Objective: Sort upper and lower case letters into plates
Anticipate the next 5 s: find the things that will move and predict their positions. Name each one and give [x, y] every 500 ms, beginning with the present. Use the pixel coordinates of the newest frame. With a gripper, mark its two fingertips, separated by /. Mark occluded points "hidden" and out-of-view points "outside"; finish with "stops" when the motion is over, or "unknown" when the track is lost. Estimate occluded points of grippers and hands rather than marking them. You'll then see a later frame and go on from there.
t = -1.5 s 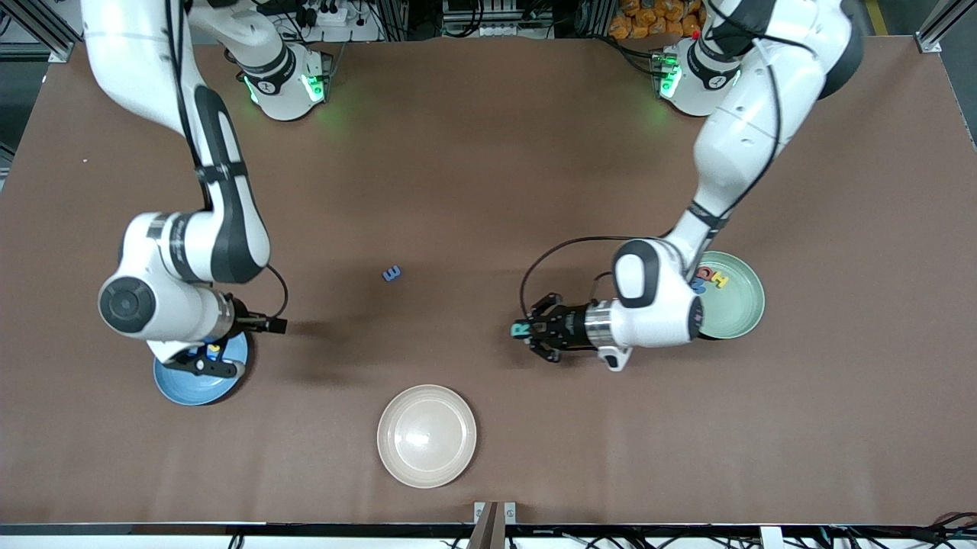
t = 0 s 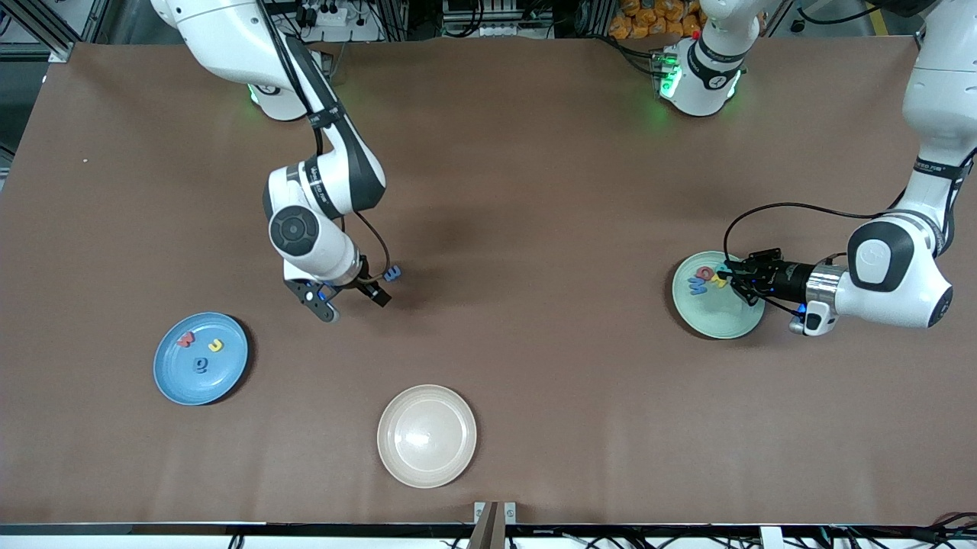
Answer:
blue letter E: [392, 273] [392, 273] [392, 273] [392, 273] [392, 273] [372, 299] [280, 331] [209, 346] [206, 357] stops
robot's left gripper: [720, 275]/[725, 266] [729, 274]/[736, 265] [733, 278]/[742, 266] [730, 288]/[751, 261] [711, 285]/[739, 262] [710, 273]/[748, 255] [723, 270]/[773, 261] [762, 247]/[820, 258] [779, 234]/[845, 242] [813, 217]/[883, 218] [806, 205]/[876, 208]
robot's right gripper: [354, 269]/[383, 295] [360, 260]/[383, 287] [376, 258]/[397, 285] [381, 257]/[403, 283] [394, 272]/[401, 280] [386, 290]/[394, 298] [284, 324]/[295, 330] [188, 339]/[201, 343] [170, 322]/[213, 335] [111, 276]/[167, 275] [46, 227]/[114, 222]

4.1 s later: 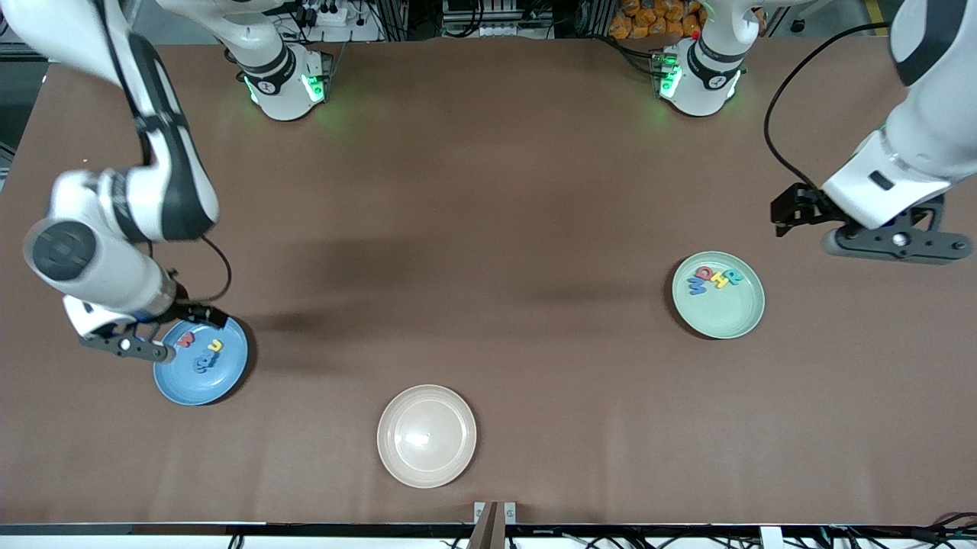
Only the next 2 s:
robot's left gripper: [781, 233]/[848, 238] [811, 212]/[881, 213] [801, 204]/[870, 208] [795, 206]/[861, 206] [783, 209]/[845, 209]
robot's right gripper: [170, 313]/[217, 324] [93, 261]/[152, 259] [43, 224]/[112, 219] [35, 213]/[106, 208] [39, 213]/[108, 207]

